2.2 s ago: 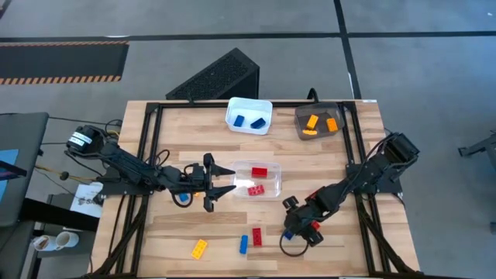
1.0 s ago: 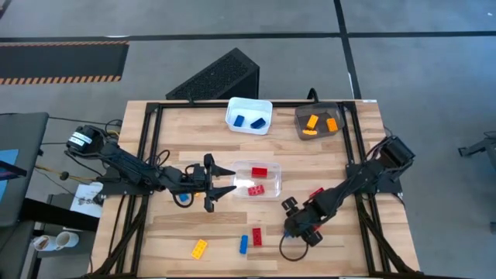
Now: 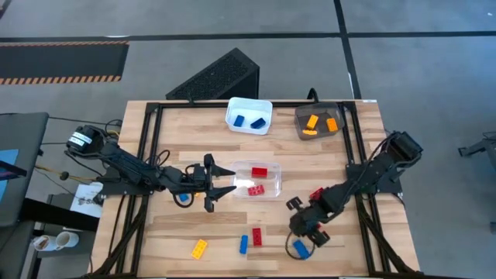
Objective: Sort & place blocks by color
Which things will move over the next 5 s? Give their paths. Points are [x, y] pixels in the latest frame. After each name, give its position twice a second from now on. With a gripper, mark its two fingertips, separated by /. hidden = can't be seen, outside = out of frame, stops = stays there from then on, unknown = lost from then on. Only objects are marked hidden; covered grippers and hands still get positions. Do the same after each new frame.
blue block: [301, 249] [301, 249] [301, 249] [301, 249] [301, 249] hidden hidden [279, 221] [256, 171] [254, 119] [255, 113]
robot's left gripper: [236, 174]/[237, 186] [236, 174]/[237, 186] [236, 174]/[237, 186] [236, 177]/[236, 189] [234, 185]/[233, 197] stops
robot's right gripper: [300, 233]/[297, 228] [304, 241]/[294, 230] [298, 247]/[295, 232] [302, 258]/[305, 244] [299, 256]/[306, 244] [297, 255]/[305, 243] [301, 252]/[304, 246] [278, 227]/[280, 221] [252, 175]/[254, 170] [252, 120]/[257, 115] [252, 118]/[260, 112]

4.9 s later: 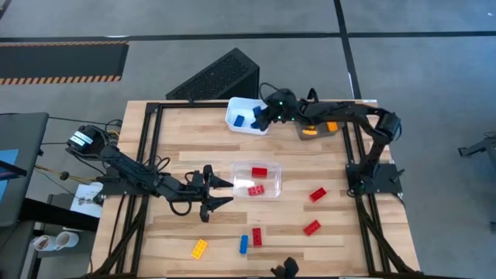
blue block: [258, 113] [245, 113] stops
robot's right gripper: [254, 117]/[260, 112] [250, 119]/[258, 110] [261, 170]/[261, 155] [280, 238]/[277, 219] [281, 236]/[279, 217] [294, 206]/[295, 192] [301, 203]/[304, 191] [315, 200]/[317, 187] [318, 201]/[315, 187] [322, 203]/[319, 189] [321, 199]/[320, 192]

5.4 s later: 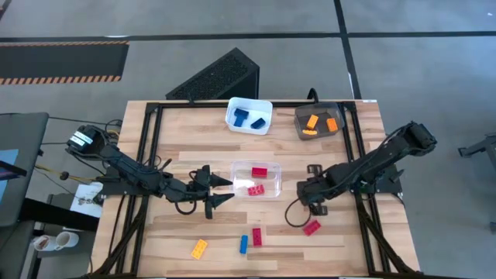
red block: hidden [272, 179] [263, 174] [260, 180] stops
yellow block: hidden hidden hidden hidden [198, 188] [202, 185] [208, 182] [223, 184] [239, 190] [243, 194] [243, 195]
robot's left gripper: [233, 183]/[235, 194] [233, 183]/[235, 194] [232, 183]/[234, 193] [232, 183]/[234, 194] [208, 180]/[213, 189] [193, 180]/[200, 188] [196, 182]/[201, 188] [227, 174]/[229, 179] [243, 189]/[244, 195] [246, 193]/[246, 199] [246, 196]/[246, 202]
robot's right gripper: [310, 196]/[309, 190] [271, 182]/[271, 175] [262, 184]/[263, 175] [264, 190]/[265, 177] [278, 189]/[280, 177] [283, 195]/[284, 185] [281, 195]/[282, 186] [276, 194]/[277, 185] [250, 202]/[251, 192] [242, 207]/[244, 192] [240, 211]/[241, 192]

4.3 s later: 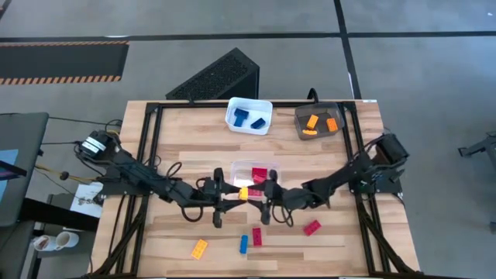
yellow block: [243, 194] [243, 195] [243, 196] [243, 198] hidden hidden hidden [302, 122] stops
robot's left gripper: [246, 193]/[246, 199] [246, 194]/[246, 200] [246, 196]/[246, 202] [246, 199]/[245, 205] [246, 196]/[246, 203] [240, 181]/[242, 198] [236, 179]/[240, 197] [237, 181]/[240, 199] [229, 183]/[232, 200] [190, 189]/[197, 203] [175, 184]/[186, 194]
robot's right gripper: [244, 200]/[247, 188] [240, 212]/[241, 195] [239, 210]/[240, 190] [238, 212]/[238, 193] [237, 204]/[237, 197] [252, 175]/[255, 169] [310, 125]/[315, 122] [311, 121]/[324, 115] [297, 146]/[306, 135] [288, 186]/[291, 171] [283, 195]/[286, 178]

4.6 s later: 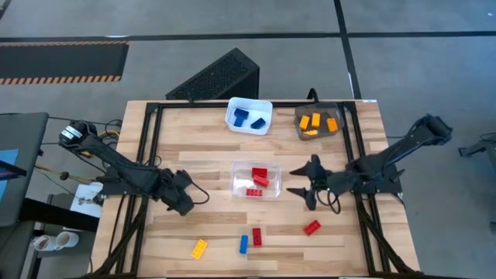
blue block: hidden hidden hidden hidden hidden hidden [227, 162] [235, 110] [246, 112] [250, 122] [250, 122]
robot's left gripper: [182, 187]/[191, 200] [174, 184]/[186, 194] [181, 187]/[188, 201] [179, 184]/[187, 199] [176, 180]/[186, 195] [180, 184]/[186, 194] [224, 153]/[230, 166] [234, 107]/[241, 115] [244, 108]/[252, 115] [240, 105]/[248, 114] [237, 144]/[242, 159]
robot's right gripper: [287, 189]/[290, 173] [283, 196]/[286, 179] [285, 202]/[287, 185] stops

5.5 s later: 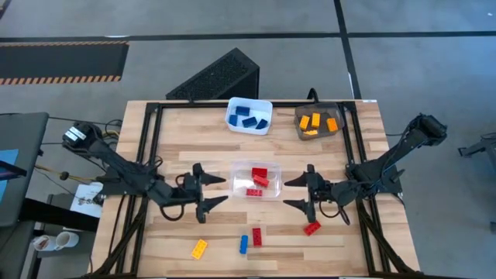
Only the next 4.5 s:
red block: [312, 227] [312, 227] [312, 227] [312, 227] [312, 227] [312, 227] [312, 227] [312, 227] hidden [284, 203]
robot's left gripper: [226, 180]/[229, 195] [226, 177]/[229, 191] [233, 176]/[237, 190] [238, 178]/[241, 192] stops
robot's right gripper: [283, 201]/[284, 184] [277, 202]/[280, 185] [275, 201]/[279, 184] [275, 201]/[278, 185] [274, 200]/[278, 184] [276, 199]/[280, 184] [294, 226]/[291, 208] [313, 237]/[307, 220] [314, 237]/[308, 221] [306, 228]/[304, 222]

